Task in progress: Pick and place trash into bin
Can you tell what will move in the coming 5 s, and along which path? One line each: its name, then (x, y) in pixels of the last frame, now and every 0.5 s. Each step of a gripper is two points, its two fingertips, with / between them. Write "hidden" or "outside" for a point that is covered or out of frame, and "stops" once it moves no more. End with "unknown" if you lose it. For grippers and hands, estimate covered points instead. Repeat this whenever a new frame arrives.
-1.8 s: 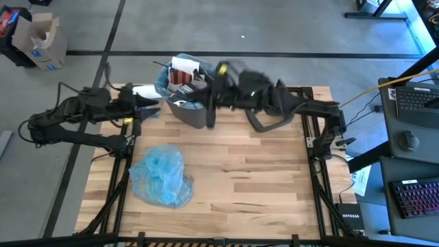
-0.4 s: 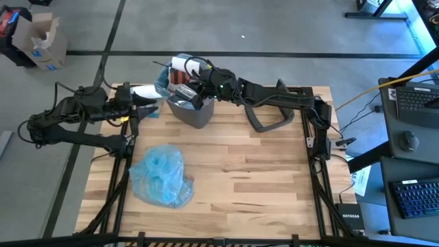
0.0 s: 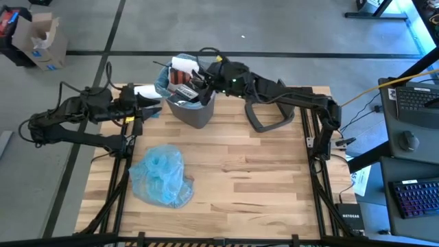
gray trash bin: (188, 96) (188, 96) (188, 96) (188, 96) (188, 96) (188, 96) (188, 96) (191, 98) (201, 105) (208, 110) (214, 113)
blue bag filled with trash: (186, 84) (186, 84) (186, 84) (186, 84) (186, 84) (186, 84) (186, 84) (188, 84) (199, 93) (207, 100) (213, 104)
robot's left gripper: (163, 103)/(164, 109) (164, 107)/(166, 113) (160, 104)/(163, 109) (157, 106)/(160, 110) (161, 98)/(164, 102) (163, 93)/(165, 98) (164, 93)/(166, 99) (164, 93)/(167, 98) (157, 79)/(161, 83) (161, 85)/(166, 88) (165, 102)/(168, 107)
robot's right gripper: (193, 80)/(198, 73) (232, 88)/(240, 78) (247, 94)/(255, 85) (215, 102)/(219, 91) (207, 92)/(211, 79) (208, 110)/(206, 97) (206, 102)/(205, 99) (211, 94)/(211, 94) (229, 89)/(229, 89) (243, 87)/(243, 87) (244, 89)/(244, 89)

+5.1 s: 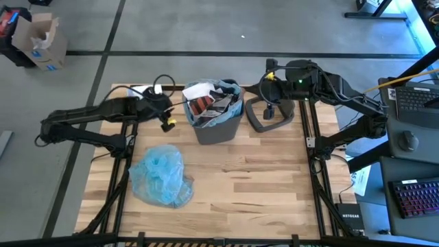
blue bag filled with trash: (213, 104) (215, 104) (215, 104) (214, 104) (214, 104) (214, 104) (214, 104) (214, 104) (214, 102) (211, 93) (211, 86)
robot's left gripper: (169, 103)/(172, 108) (184, 92)/(187, 97) (182, 85)/(185, 90) (180, 84)/(183, 88) (185, 89)/(187, 94) (172, 84)/(176, 88) (182, 91)/(186, 96) (182, 91)/(184, 93) (182, 84)/(182, 84) (181, 57)/(181, 57) (166, 29)/(166, 29)
robot's right gripper: (244, 89)/(244, 89) (245, 91)/(245, 91) (245, 90)/(245, 90) (245, 90)/(245, 90) (245, 90)/(245, 90) (245, 91)/(245, 91) (244, 93)/(244, 93) (245, 93)/(245, 93) (244, 92)/(244, 92) (240, 74)/(240, 74) (241, 47)/(241, 47)

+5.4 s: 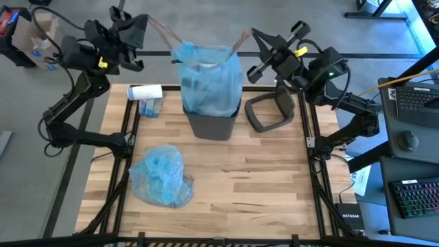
blue bag filled with trash: (210, 81) (211, 84) (213, 89) (213, 91) (213, 92) (210, 94) (207, 96) (205, 97) (205, 95) (207, 84) (219, 69)
robot's left gripper: (145, 15)/(145, 15) (173, 17)/(173, 17) (182, 29)/(182, 29) (186, 32)/(186, 32) (186, 32)/(186, 32) (194, 42)/(194, 42) (215, 59)/(215, 59) (221, 66)/(221, 66) (214, 62)/(214, 64) (175, 45)/(177, 58) (173, 57)/(175, 68)
robot's right gripper: (251, 28)/(251, 28) (232, 36)/(232, 36) (229, 64)/(235, 50) (249, 92)/(255, 75) (232, 101)/(238, 86) (203, 85)/(209, 69) (194, 85)/(200, 69) (193, 81)/(196, 72) (193, 74)/(193, 74) (197, 54)/(198, 53) (221, 28)/(221, 28)

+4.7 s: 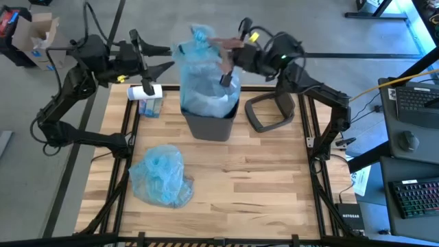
blue bag filled with trash: (208, 76) (226, 64) (266, 80) (270, 107) (272, 135) (275, 164) (278, 191) (281, 197) stops
robot's left gripper: (171, 49)/(174, 61) (175, 62)/(178, 72) (190, 77)/(192, 86) (194, 82)/(196, 90) (194, 79)/(197, 88) (194, 79)/(197, 87) (194, 80)/(196, 88) (194, 80)/(197, 88) (192, 79)/(194, 87) (176, 81)/(179, 88) (179, 67)/(183, 73)
robot's right gripper: (204, 42)/(204, 42) (240, 17)/(240, 17) (276, 27)/(276, 27) (274, 80)/(274, 80) (275, 112)/(275, 112) (277, 149)/(277, 149) (269, 169)/(269, 169) (277, 176)/(280, 174) (280, 165)/(288, 158) (255, 147)/(261, 138) (228, 139)/(234, 130)

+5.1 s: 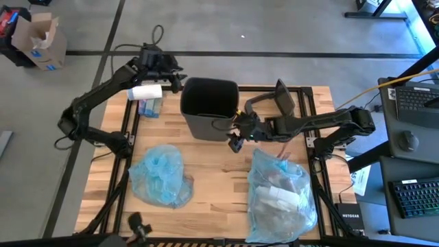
gray trash bin: (210, 108) (210, 105) (209, 100) stops
empty blue trash bag: (160, 177) (160, 177) (160, 177) (160, 177) (160, 177) (160, 177) (160, 177) (163, 175) (165, 174) (170, 140) (169, 108)
robot's left gripper: (182, 69)/(186, 75) (184, 90)/(185, 96) (182, 104)/(183, 110) (172, 114)/(173, 121) (162, 138)/(164, 145) (152, 172)/(154, 179) (153, 205)/(155, 212) (158, 200)/(160, 206) (160, 197)/(160, 197) (163, 138)/(163, 138) (162, 94)/(162, 94)
robot's right gripper: (227, 135)/(234, 127) (231, 120)/(239, 113) (234, 104)/(241, 96) (234, 102)/(240, 93) (232, 108)/(238, 98) (234, 113)/(238, 103) (234, 114)/(237, 104) (234, 114)/(237, 104) (232, 115)/(235, 104) (234, 113)/(238, 103) (229, 101)/(232, 90)

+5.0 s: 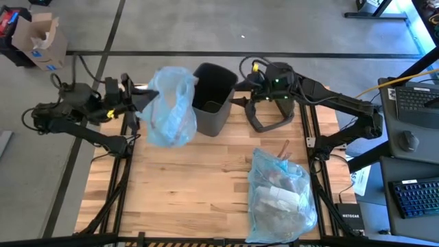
empty blue trash bag: (169, 108) (169, 105) (179, 108) (187, 102) (193, 82) (200, 63) (208, 60) (210, 66) (211, 71) (215, 75) (214, 76)
robot's left gripper: (162, 94)/(162, 94) (170, 82)/(170, 82) (171, 85)/(171, 85) (171, 85)/(171, 85) (162, 76)/(162, 76) (158, 65)/(158, 65) (175, 56)/(175, 56) (193, 59)/(193, 59) (194, 67)/(194, 67) (193, 79)/(193, 79) (175, 73)/(175, 73)
robot's right gripper: (229, 101)/(232, 90) (212, 95)/(214, 84) (199, 107)/(196, 98) (202, 110)/(197, 100) (199, 84)/(198, 83) (219, 34)/(219, 34) (218, 42)/(218, 42) (219, 46)/(219, 46) (222, 55)/(222, 55) (242, 67)/(242, 67) (225, 72)/(225, 72)

